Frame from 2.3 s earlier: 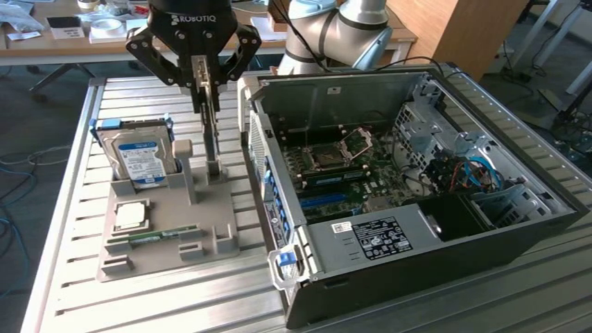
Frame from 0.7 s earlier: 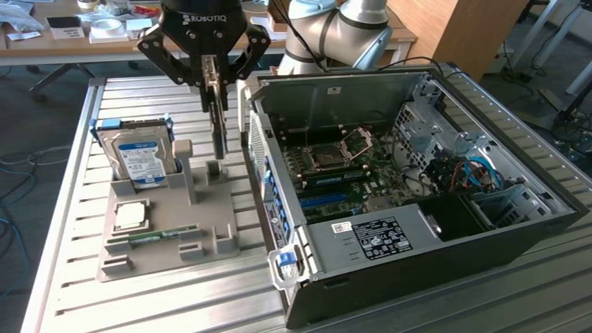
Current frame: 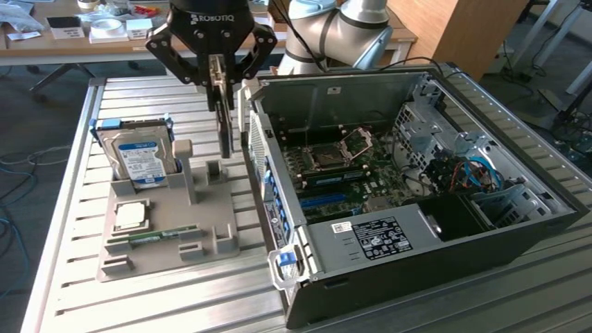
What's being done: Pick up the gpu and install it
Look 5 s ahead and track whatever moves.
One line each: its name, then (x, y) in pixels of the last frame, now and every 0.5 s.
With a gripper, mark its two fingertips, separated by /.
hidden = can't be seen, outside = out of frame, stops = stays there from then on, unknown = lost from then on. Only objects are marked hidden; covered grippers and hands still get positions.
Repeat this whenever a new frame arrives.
graphics card: (222, 117) (228, 116) (234, 114) (241, 114) (248, 113) (254, 112) (260, 111) (266, 110) (272, 109) (278, 108) (284, 108)
gripper: (228, 107)/(214, 108) (234, 106)/(220, 107) (240, 105)/(226, 106) (246, 105)/(232, 106) (252, 104)/(239, 105) (258, 103)/(245, 104) (264, 102)/(251, 103) (269, 101)/(257, 102) (275, 100)/(263, 101) (281, 99)/(268, 100) (287, 98)/(274, 99)

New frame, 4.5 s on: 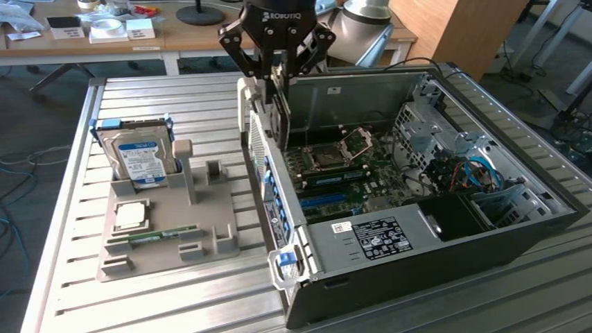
graphics card: (278, 108) (284, 108) (291, 107) (297, 106) (303, 106) (309, 105) (313, 105) (315, 105) (317, 104) (319, 104) (323, 103)
gripper: (281, 99)/(268, 100) (287, 98)/(274, 99) (293, 97)/(281, 98) (299, 96)/(287, 97) (305, 95)/(294, 96) (312, 94)/(300, 95) (317, 94)/(305, 94) (317, 93)/(306, 94) (317, 93)/(306, 94) (319, 93)/(308, 94) (325, 92)/(313, 93)

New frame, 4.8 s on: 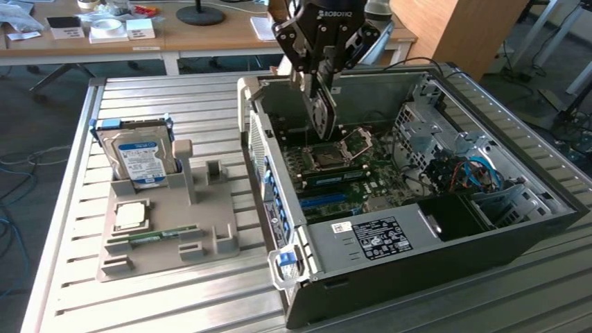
graphics card: (320, 104) (329, 102) (337, 101) (346, 100) (354, 99) (362, 97) (364, 97) (364, 97) (365, 97) (368, 97) (371, 96)
gripper: (322, 93)/(311, 94) (329, 92)/(318, 93) (337, 91)/(326, 92) (347, 90)/(336, 90) (357, 88)/(346, 89) (365, 87)/(355, 88) (366, 87)/(355, 88) (366, 87)/(355, 88) (367, 87)/(356, 87) (371, 86)/(361, 87) (373, 86)/(363, 87)

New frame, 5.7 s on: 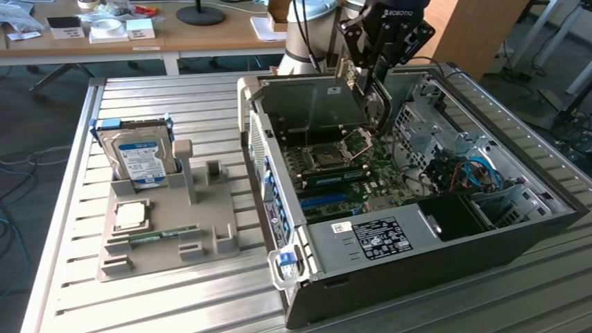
graphics card: (371, 96) (372, 96) (378, 95) (387, 94) (397, 93) (407, 92) (415, 91) (418, 90) stops
gripper: (373, 86)/(363, 87) (373, 86)/(363, 87) (380, 86)/(370, 86) (390, 85)/(380, 85) (401, 84)/(392, 85) (411, 83)/(402, 84) (420, 82)/(411, 83) (425, 82)/(416, 83) stops

